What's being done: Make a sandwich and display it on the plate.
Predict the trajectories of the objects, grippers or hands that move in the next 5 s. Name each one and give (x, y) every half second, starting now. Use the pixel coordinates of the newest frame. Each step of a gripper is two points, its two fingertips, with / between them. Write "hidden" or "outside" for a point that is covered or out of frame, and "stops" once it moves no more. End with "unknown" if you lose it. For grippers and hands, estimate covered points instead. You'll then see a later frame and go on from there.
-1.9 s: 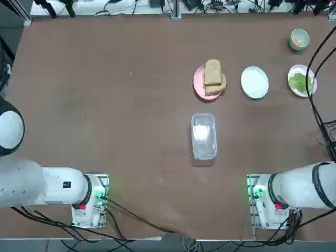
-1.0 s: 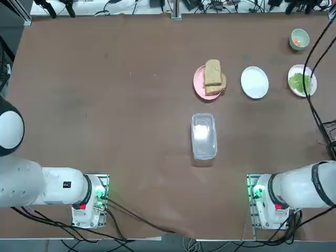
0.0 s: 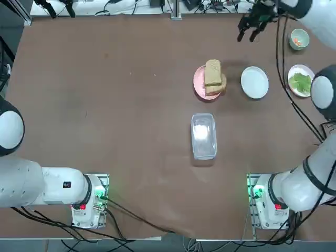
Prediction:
right gripper: (239, 41)/(251, 41) (232, 47)/(241, 46) (224, 47)/(232, 46) (218, 49)/(226, 49) (216, 55)/(223, 55) (215, 59)/(222, 59) (214, 63)/(221, 62) (213, 64)/(220, 63) (212, 65)/(219, 64) (213, 67)/(216, 65) (213, 66)/(216, 65)

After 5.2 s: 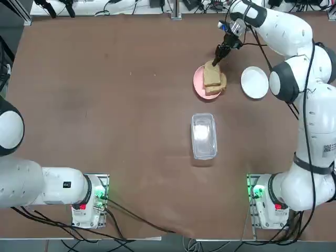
bread slice: (212, 74) (212, 66) (217, 52) (231, 52) (244, 52) (256, 54) (261, 59) (263, 64) (263, 65) (261, 69) (260, 72)
right gripper: (213, 66)/(215, 65) (214, 56)/(216, 55) (220, 40)/(223, 39) (235, 41)/(238, 41) (250, 42)/(253, 42) (262, 45)/(265, 47) (269, 51)/(272, 54) (272, 58)/(274, 61) (272, 61)/(274, 65) (270, 65)/(272, 70) (269, 68)/(271, 73)

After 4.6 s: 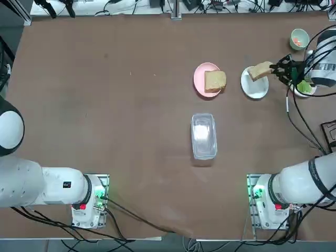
bread slice: (260, 71) (260, 72) (259, 75) (258, 77) (258, 80) (258, 82) stops
right gripper: (270, 66)/(271, 71) (269, 68)/(270, 74) (268, 72)/(269, 76) (267, 74)/(269, 80) (269, 75)/(269, 85) (274, 73)/(275, 85) (280, 70)/(283, 82) (290, 64)/(297, 73) (303, 55)/(313, 57) (304, 49)/(314, 47) (297, 46)/(304, 43)

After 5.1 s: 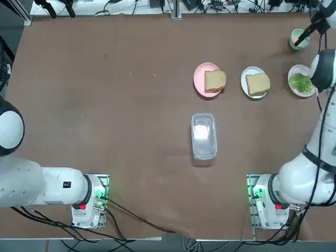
small green cup: (299, 39) (299, 39) (300, 39) (301, 38) (302, 37) (304, 23) (297, 23) (283, 37) (266, 53) (259, 61) (255, 67)
orange shrimp pieces: (297, 41) (297, 41) (297, 41) hidden hidden (304, 23) hidden hidden hidden hidden hidden
right gripper: (295, 45)/(301, 42) (294, 48)/(299, 43) (294, 49)/(298, 44) (294, 47)/(299, 43) (295, 46)/(299, 42) (295, 32)/(299, 28) (288, 28)/(293, 25) (275, 39)/(279, 36) (261, 52)/(265, 49) (255, 58)/(259, 57) (251, 63)/(255, 62)

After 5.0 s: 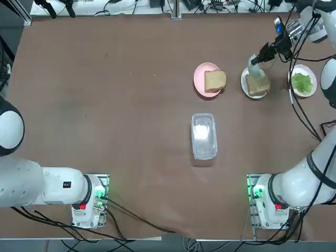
small green cup: (255, 67) (255, 68) (256, 71) (257, 73) (258, 73) (258, 73) (259, 74) (260, 73) (260, 74) (262, 74) (264, 73)
right gripper: (251, 63)/(255, 62) (255, 64)/(258, 65) (257, 66)/(259, 67) (258, 68)/(261, 69) (261, 68)/(263, 70) (262, 68)/(263, 70) (263, 69)/(264, 72) (264, 70)/(266, 72) (265, 71)/(266, 74) (267, 72)/(268, 74) (270, 72)/(271, 74)

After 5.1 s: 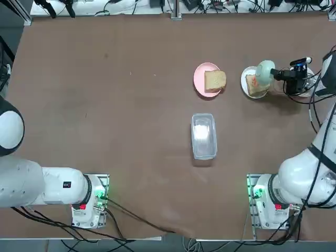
small green cup: (265, 72) (267, 71) (271, 65) (278, 57) (287, 48) (295, 43) (302, 45) (302, 47) (302, 46) stops
right gripper: (270, 71)/(272, 74) (273, 70)/(274, 72) (277, 64)/(278, 66) (283, 54)/(284, 56) (287, 47)/(290, 47) (291, 46)/(295, 45) (295, 50)/(298, 49) (295, 53)/(298, 51) (295, 51)/(299, 50) stops

